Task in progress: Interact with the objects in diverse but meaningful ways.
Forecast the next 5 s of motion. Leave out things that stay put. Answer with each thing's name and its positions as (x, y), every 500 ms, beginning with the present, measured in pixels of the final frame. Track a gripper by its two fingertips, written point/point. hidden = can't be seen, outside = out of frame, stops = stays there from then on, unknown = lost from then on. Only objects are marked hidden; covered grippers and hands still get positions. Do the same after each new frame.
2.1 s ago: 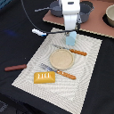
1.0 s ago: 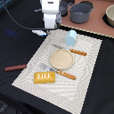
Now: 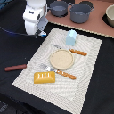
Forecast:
white and blue toy fish: (39, 32) (39, 32) (39, 32) (40, 32) (44, 26) (51, 18) (55, 10) (57, 6) hidden hidden (60, 8)
gripper: (37, 34)/(42, 26) (35, 35)/(41, 27) (36, 35)/(41, 28) (38, 32)/(40, 30) (42, 26)/(44, 24) (48, 15)/(51, 12) (53, 11)/(55, 9) (57, 0)/outside outside outside outside

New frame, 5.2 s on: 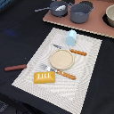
red-brown toy sausage: (15, 68) (15, 68) (15, 68) (15, 68) (15, 68) (15, 68) (15, 68) (15, 68) (15, 68) (20, 65) (25, 62)
gripper: outside (50, 0)/outside (45, 11)/(47, 3) (37, 23)/(40, 14) (27, 36)/(30, 25) (17, 49)/(19, 37) (15, 61)/(18, 48) (15, 70)/(18, 57) (15, 74)/(18, 62) (16, 73)/(17, 69) (23, 70)/(23, 67)

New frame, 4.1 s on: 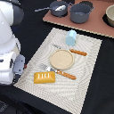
red-brown toy sausage: (15, 68) (21, 65) (27, 62) (35, 54) (43, 48) (46, 46) (43, 50) (44, 53) (44, 53) hidden (44, 53)
gripper: (15, 75)/(18, 63) (16, 73)/(17, 69) (25, 67)/(25, 65) (34, 54)/(34, 51) (45, 47)/(44, 44) (47, 46)/(46, 44) (44, 49)/(43, 47) (48, 47)/(45, 40) (48, 48)/(43, 37) (42, 64)/(39, 50) (38, 79)/(38, 64)

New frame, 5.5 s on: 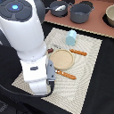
yellow toy rice packet: (45, 77) hidden hidden hidden hidden hidden hidden (36, 63) (35, 61) (35, 58) (35, 58)
gripper: (43, 84)/(42, 68) (44, 85)/(42, 69) (44, 85)/(43, 72) (45, 84)/(44, 75) (44, 78)/(42, 67) (41, 73)/(39, 63) (38, 69)/(37, 59) (36, 65)/(35, 55) (35, 63)/(34, 53) (35, 60)/(34, 51) (35, 58)/(34, 49)

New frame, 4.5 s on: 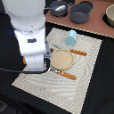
yellow toy rice packet: (35, 58) (35, 58) (35, 57) (35, 56) (32, 53) (31, 49) (34, 43) (40, 37) (46, 33) (52, 28) (54, 29)
gripper: (35, 60)/(34, 51) (35, 58)/(34, 49) (32, 58)/(37, 49) (28, 56)/(36, 49) (26, 53)/(33, 46) (26, 50)/(32, 43) (28, 44)/(34, 37) (34, 37)/(39, 31) (45, 30)/(48, 24) (51, 26)/(53, 20) (51, 30)/(53, 24)

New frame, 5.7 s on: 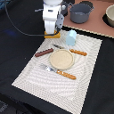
light blue toy carton: (71, 38) (71, 38) (71, 38) (71, 38) (71, 38) (71, 38) (71, 38) (71, 38) (71, 36) (71, 34) (68, 35)
gripper: (54, 32)/(56, 23) (62, 26)/(64, 16) (68, 30)/(70, 20) (72, 30)/(75, 19) (74, 34)/(78, 23) (72, 40)/(76, 29) (71, 40)/(75, 30) (70, 40)/(74, 32) (71, 38)/(74, 31) (70, 36)/(73, 29) (65, 35)/(70, 28)

